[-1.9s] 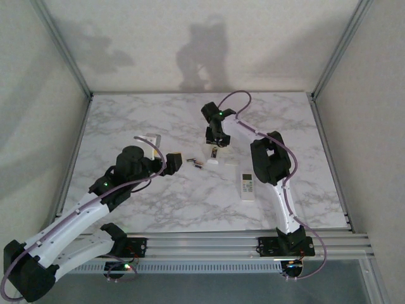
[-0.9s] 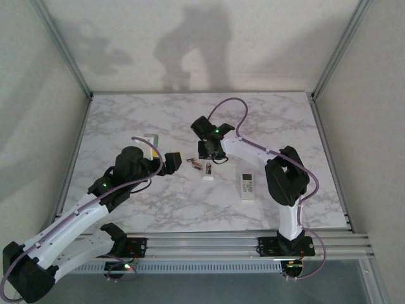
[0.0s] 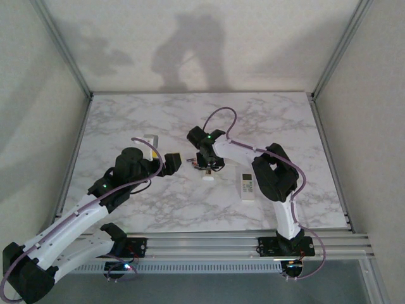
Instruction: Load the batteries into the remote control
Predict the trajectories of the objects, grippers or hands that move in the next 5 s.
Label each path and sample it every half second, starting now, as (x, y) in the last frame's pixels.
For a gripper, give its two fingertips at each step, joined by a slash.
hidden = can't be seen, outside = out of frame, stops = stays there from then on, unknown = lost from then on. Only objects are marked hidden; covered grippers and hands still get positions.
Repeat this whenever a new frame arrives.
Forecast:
robot's left gripper: (158, 152)/(178, 153) (157, 152)/(177, 154) (157, 152)/(177, 154) (157, 152)/(177, 154) (157, 152)/(177, 154) (158, 152)/(178, 154) (164, 147)/(181, 144) (187, 141)/(198, 138) stops
robot's right gripper: (208, 167)/(211, 166) (208, 168)/(210, 167) (211, 158)/(213, 159) (211, 163)/(213, 163) (207, 164)/(210, 164) (207, 167)/(210, 167) (210, 159)/(215, 160) (209, 159)/(213, 160) (209, 161)/(211, 161) (207, 162)/(209, 163) (210, 166)/(211, 166)

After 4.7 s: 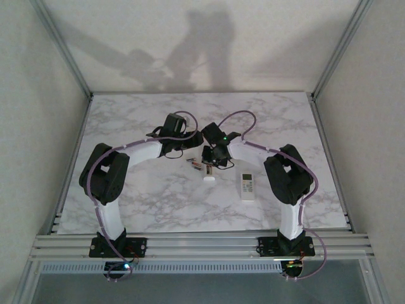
black and copper battery: (198, 168) (198, 168) (198, 168) (198, 168) (198, 168) (198, 168) (196, 170) (200, 189) (204, 205) (208, 202) (210, 201)
robot's left gripper: (190, 142)/(201, 139) (190, 142)/(201, 139) (185, 135)/(198, 132) (137, 127)/(153, 124) (132, 146)/(152, 143) (133, 148)/(153, 145) (133, 148)/(154, 145) (133, 149)/(154, 145) (133, 149)/(154, 145) (134, 148)/(155, 145) (136, 140)/(159, 143)
robot's right gripper: (208, 162)/(209, 163) (209, 168)/(210, 168) (210, 165)/(214, 166) (194, 159)/(199, 157) (194, 164)/(197, 162) (193, 168)/(196, 166) (192, 168)/(195, 166) (193, 187)/(194, 186) (207, 203)/(207, 200) (203, 198)/(204, 191) (207, 183)/(214, 186)

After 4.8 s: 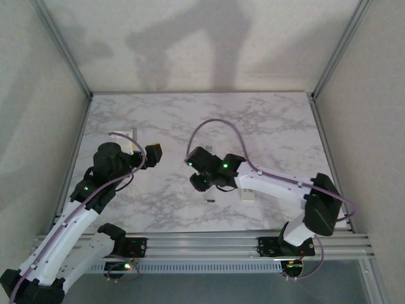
black and copper battery: (210, 201) hidden hidden hidden hidden hidden hidden hidden hidden hidden (208, 170)
robot's left gripper: (134, 143)/(157, 143) (142, 144)/(163, 148) (144, 144)/(165, 149) stops
robot's right gripper: (196, 182)/(202, 177) (210, 196)/(215, 202) (207, 198)/(212, 206) (208, 201)/(210, 204) (210, 188)/(210, 188) (218, 172)/(218, 172) (212, 172)/(213, 172) stops

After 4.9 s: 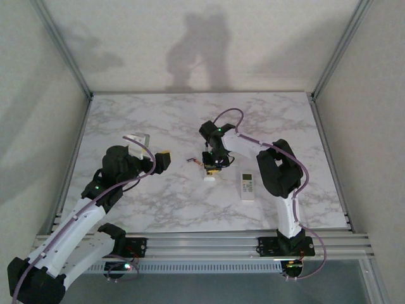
white battery cover: (231, 161) (231, 161) (231, 161) (231, 161) (231, 161) (231, 161) (229, 159) (224, 155) (218, 157) (212, 162) (208, 166)
robot's right gripper: (211, 171)/(212, 171) (210, 165)/(211, 165) (217, 154)/(228, 154) (240, 143)/(251, 147) (237, 152)/(242, 162) (236, 157)/(239, 168) (237, 163)/(238, 167) (237, 144)/(240, 146) (215, 150)/(218, 150) (212, 157)/(216, 157) (209, 159)/(212, 159)

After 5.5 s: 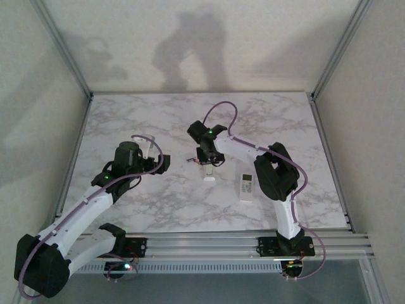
long white remote control: (209, 162) (209, 162) (209, 163) (209, 163) (209, 163) (209, 163) (209, 163) (211, 161) (219, 144) (229, 95) (234, 94)
white battery cover: (209, 168) (209, 170) (208, 171) (208, 171) (208, 171) (208, 171) (208, 171) (210, 170) (218, 154) (226, 112) (229, 112)
robot's left gripper: (144, 151)/(166, 155) (144, 150)/(166, 155) (144, 150)/(166, 155) (144, 150)/(166, 155) (144, 150)/(166, 154) (154, 142)/(175, 141) (198, 143)/(216, 143) (207, 149)/(216, 150) (221, 123)/(230, 123) (232, 76)/(235, 73) (239, 74)/(239, 70)
robot's right gripper: (208, 161)/(211, 161) (207, 163)/(211, 162) (205, 164)/(212, 163) (206, 160)/(211, 159) (210, 162)/(210, 162) (218, 150)/(232, 151) (242, 155)/(263, 163) (244, 157)/(264, 166) (241, 138)/(257, 148) (235, 103)/(238, 111) (227, 98)/(226, 104)

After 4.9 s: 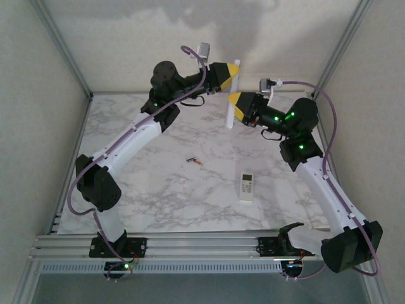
long white remote control: (233, 94) (239, 97) (250, 134) (253, 139) stops
white remote with display: (247, 187) (247, 187) (247, 187) (247, 187) (247, 187) (247, 187) (246, 186) (236, 182) (213, 172) (199, 166) (200, 167)
robot's left gripper: (237, 75)/(238, 71) (226, 80)/(236, 72) (159, 116)/(181, 116) (152, 142)/(173, 142) (152, 140)/(173, 140) (153, 138)/(174, 138) (159, 141)/(180, 141) (163, 143)/(182, 140) (188, 142)/(196, 138) (191, 147)/(194, 146) (192, 151)/(195, 149)
robot's right gripper: (229, 98)/(228, 105) (229, 101)/(234, 105) (247, 140)/(258, 138) (250, 147)/(260, 146) (247, 147)/(259, 147) (252, 146)/(267, 150) (238, 183)/(259, 185) (225, 175)/(235, 177) (195, 157)/(201, 156) (193, 165)/(199, 163) (191, 165)/(198, 163)

